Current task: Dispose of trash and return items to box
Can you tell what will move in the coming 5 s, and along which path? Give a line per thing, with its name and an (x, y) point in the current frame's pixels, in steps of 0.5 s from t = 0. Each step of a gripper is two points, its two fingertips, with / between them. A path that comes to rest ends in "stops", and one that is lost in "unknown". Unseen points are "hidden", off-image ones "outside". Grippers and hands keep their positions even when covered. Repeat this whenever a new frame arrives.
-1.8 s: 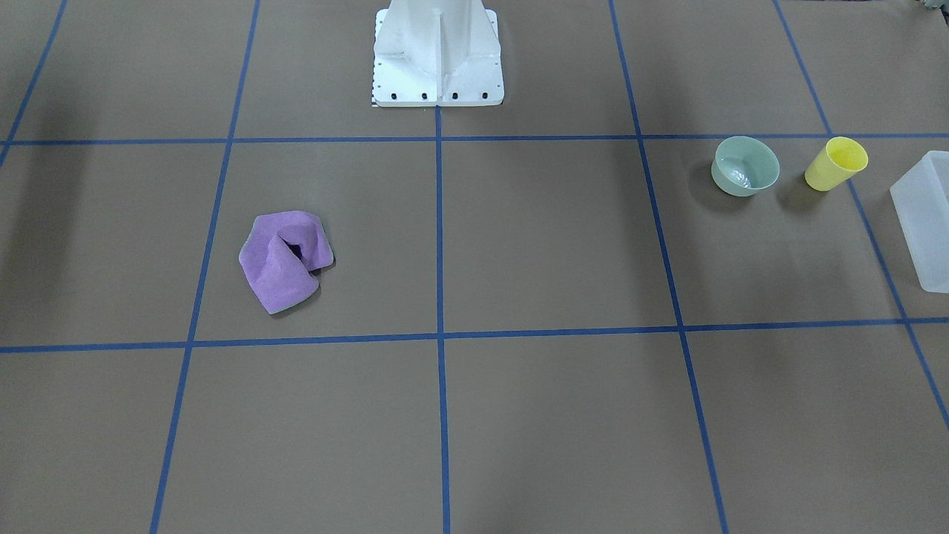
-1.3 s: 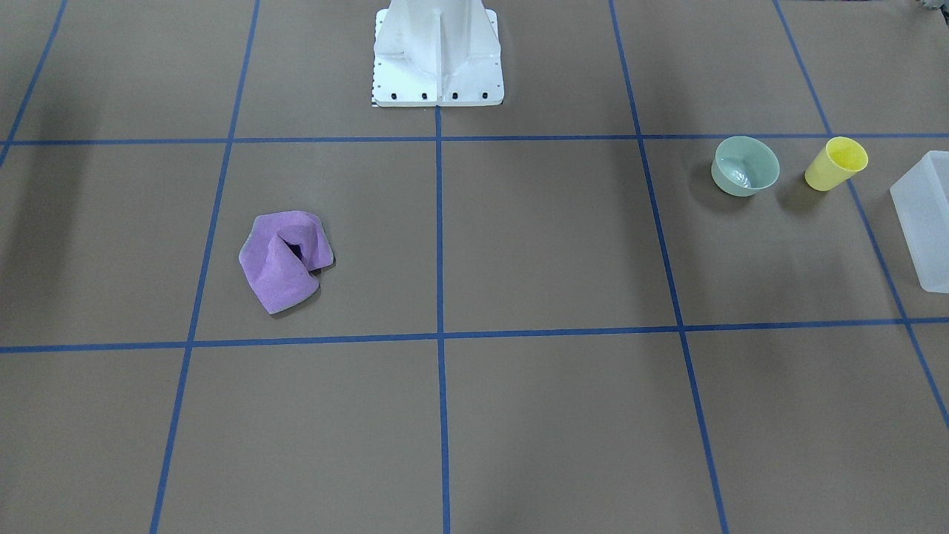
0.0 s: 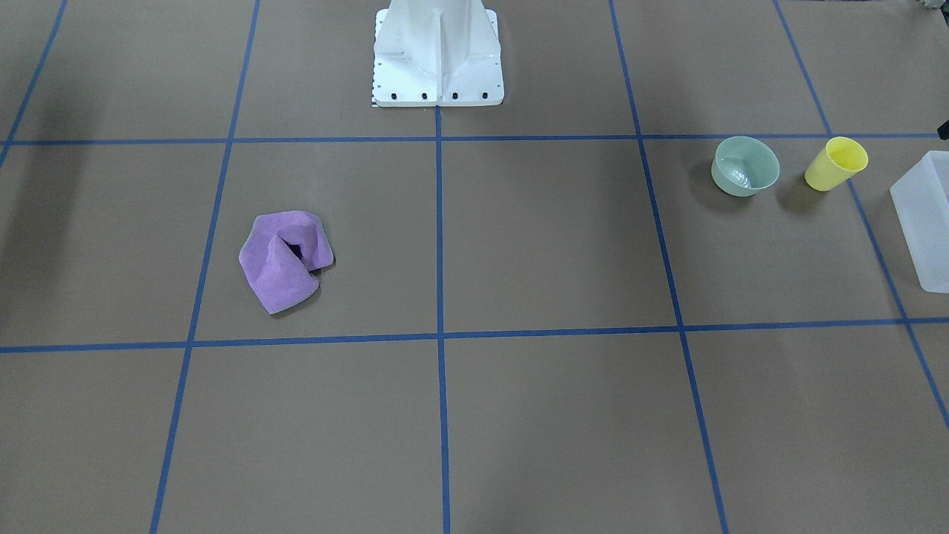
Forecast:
yellow cup: (835, 163) (835, 163) (835, 163) (835, 163) (835, 163) (834, 163) (831, 163) (848, 147) hidden hidden hidden
robot's left gripper: outside/(945, 135) outside/(916, 130) (912, 149)/(862, 137) (865, 167)/(819, 158) (851, 167)/(807, 157) (831, 165)/(800, 158) (817, 158)/(815, 158) (837, 131)/(835, 131) (888, 133)/(886, 132) outside outside

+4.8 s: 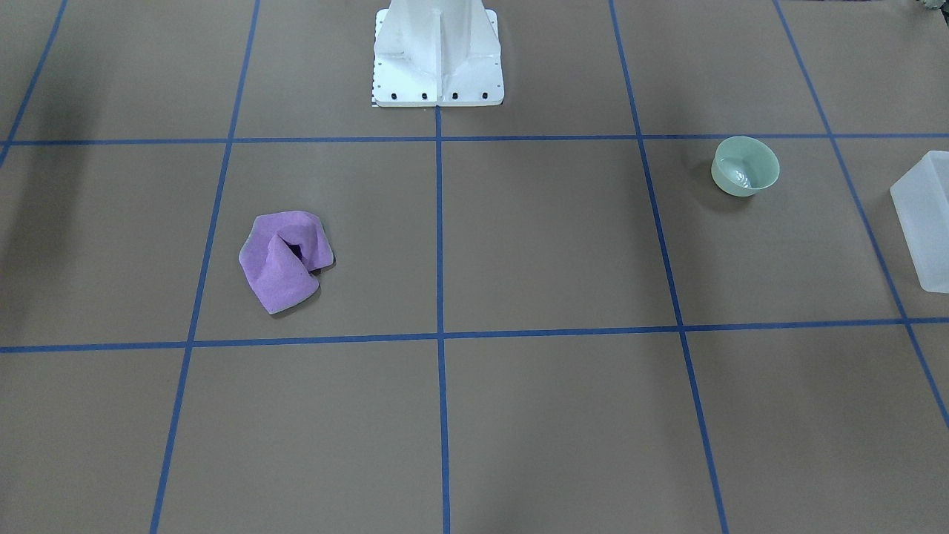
robot's left gripper: outside outside outside outside outside outside outside (907, 169)/(851, 156) (824, 179)/(773, 165) (805, 192)/(759, 175) (778, 190)/(747, 176)

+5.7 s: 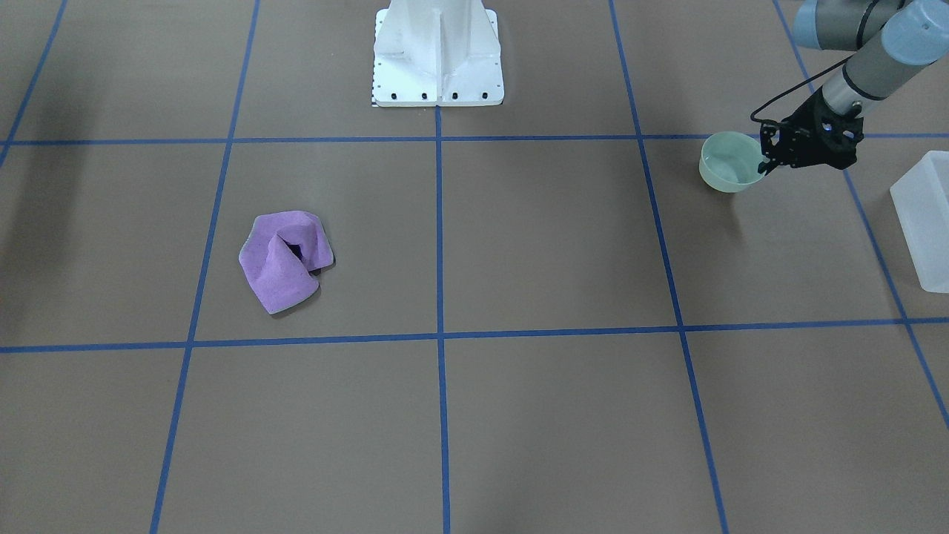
pale green bowl: (733, 162) (809, 153) hidden hidden hidden hidden hidden hidden hidden hidden hidden
robot's left gripper: (760, 174)/(759, 174) (823, 161)/(822, 161) outside outside outside outside outside outside outside outside outside

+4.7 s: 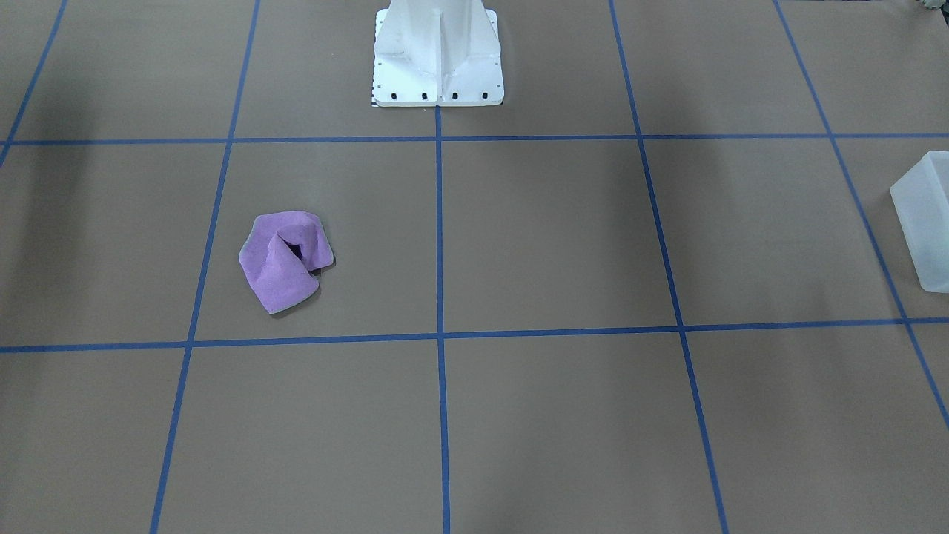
purple cloth: (285, 260) (285, 260) (285, 260) (285, 260) (285, 260) (285, 260) (275, 257) (259, 252) (127, 239) hidden hidden
robot's right gripper: outside outside (182, 197)/(120, 192) (259, 207)/(201, 199) (281, 217)/(233, 212) (271, 224)/(249, 222) (265, 226)/(263, 226) (222, 213)/(220, 212) (76, 188)/(73, 188) outside outside

